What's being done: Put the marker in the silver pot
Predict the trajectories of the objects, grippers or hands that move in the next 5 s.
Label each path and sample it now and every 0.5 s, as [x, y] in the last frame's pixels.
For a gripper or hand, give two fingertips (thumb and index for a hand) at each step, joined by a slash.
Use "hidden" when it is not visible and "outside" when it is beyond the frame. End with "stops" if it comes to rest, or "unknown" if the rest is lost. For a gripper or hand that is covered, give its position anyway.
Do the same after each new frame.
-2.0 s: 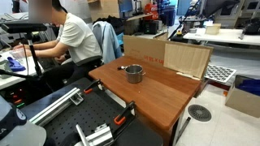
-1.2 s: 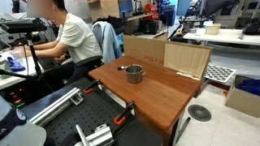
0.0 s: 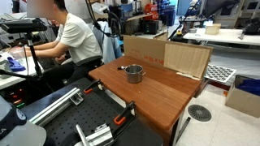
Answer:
black and white marker: [126, 67] [126, 67] [126, 67] [126, 67] [126, 67] [127, 65] [129, 60] [131, 56] [132, 57] stops
human hand on the left: [12, 50]/[8, 50] [15, 49]/[11, 49] [17, 49]/[13, 49] [17, 49]/[13, 49] [17, 49]/[13, 49] [13, 49]/[8, 48] [12, 49]/[7, 49] [12, 49]/[7, 49] [14, 49]/[10, 49] [16, 48]/[12, 48] [18, 48]/[14, 48]
gripper: [122, 40]/[114, 35] [125, 53]/[119, 47] [125, 63]/[120, 57] [128, 69]/[124, 63] [128, 68]/[126, 65] [128, 66]/[127, 65] [130, 60]/[129, 59] [131, 58]/[130, 57] [133, 58]/[132, 57] [135, 57]/[134, 56] [136, 59]/[134, 57]

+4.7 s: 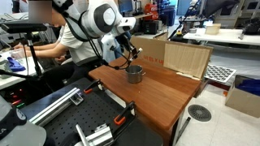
black and white marker: [134, 56] [134, 57] [134, 57] [133, 58] [134, 58] [134, 59] [135, 61] [136, 63] [138, 66] [136, 69] [136, 69]
gripper: [136, 57]/[135, 56] [135, 59]/[133, 57] [133, 58]/[132, 56] [135, 59]/[133, 57] [134, 61]/[133, 59] [135, 60]/[134, 59] [136, 62]/[135, 60] [138, 64]/[137, 63] [140, 68]/[139, 66] [141, 71]/[137, 67] [141, 71]/[136, 66]

